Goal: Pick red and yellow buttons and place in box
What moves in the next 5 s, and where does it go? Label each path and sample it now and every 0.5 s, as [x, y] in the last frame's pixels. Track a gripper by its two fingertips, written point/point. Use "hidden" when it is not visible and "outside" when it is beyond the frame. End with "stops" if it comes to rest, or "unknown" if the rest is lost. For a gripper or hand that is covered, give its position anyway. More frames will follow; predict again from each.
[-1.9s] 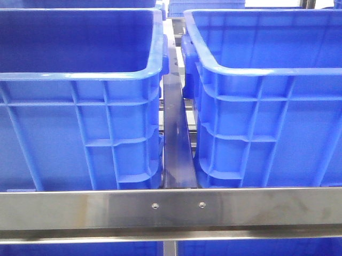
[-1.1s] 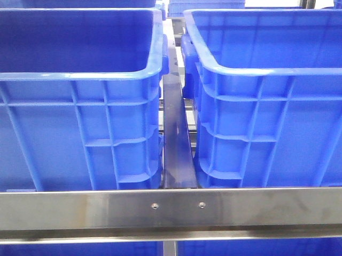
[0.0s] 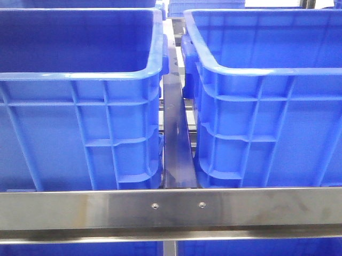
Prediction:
red push button: hidden hidden hidden hidden hidden hidden hidden [41, 2] [110, 23] [128, 32] [128, 33]
left gripper: outside outside outside [0, 80]/[11, 78] [0, 94]/[12, 93] [0, 97]/[0, 96] outside [31, 0]/[52, 0] [97, 30]/[122, 36] [115, 43]/[140, 50] [115, 44]/[141, 51]

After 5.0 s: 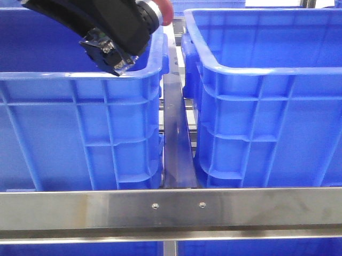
red push button: [128, 33] [128, 33] [128, 33] [128, 33] [128, 33] [128, 33] [187, 13] [245, 2] [276, 46] [276, 74] [276, 76]
left gripper: [115, 44]/[141, 51] [115, 44]/[141, 51] [115, 44]/[141, 51] [115, 44]/[141, 51] [115, 44]/[141, 51] [97, 45]/[152, 50] [94, 38]/[154, 42] [92, 34]/[155, 37] [89, 33]/[150, 40] stops
right gripper: outside outside outside outside [165, 35]/[156, 0] [161, 32]/[152, 0] outside outside [270, 32]/[292, 31] [270, 61]/[292, 59] [270, 54]/[296, 52]

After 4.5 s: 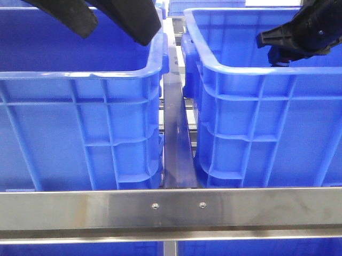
left gripper: [89, 33]/[150, 41] [90, 31]/[151, 38] [91, 29]/[152, 36] [92, 28]/[153, 34] [61, 24]/[123, 25] [30, 20]/[93, 15] [4, 44]/[63, 39] [20, 74]/[77, 72] [32, 100]/[85, 99] [42, 106]/[74, 105] [74, 87]/[95, 88]
right gripper: [270, 61]/[292, 59] [270, 54]/[296, 52] [270, 47]/[301, 44] [270, 40]/[305, 37] outside outside outside outside outside outside outside

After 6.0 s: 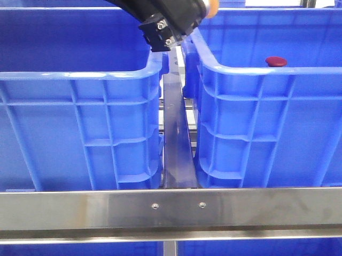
yellow push button: [180, 20] [179, 21] [177, 22] [176, 23] [177, 23] hidden [286, 1] [318, 12] [326, 62] [324, 76] [323, 77]
left gripper: [171, 26]/[190, 30] [170, 26]/[189, 30] [168, 28]/[187, 32] [166, 29]/[187, 33] [165, 28]/[188, 32] [156, 28]/[199, 20] [154, 24]/[202, 11] stops
right gripper: outside outside outside [205, 23]/[200, 0] [199, 25]/[195, 0] outside outside [322, 0]/[341, 0] [317, 47]/[340, 48] [315, 60]/[339, 60] [309, 59]/[338, 60]

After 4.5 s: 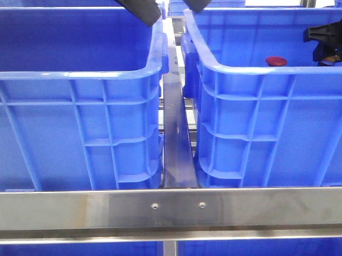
left gripper: [154, 22]/[202, 9] [154, 22]/[202, 9] [154, 22]/[201, 9] [154, 21]/[201, 8] [154, 20]/[201, 8] [161, 21]/[189, 13] [132, 15]/[145, 11] [99, 9]/[107, 7] outside outside outside

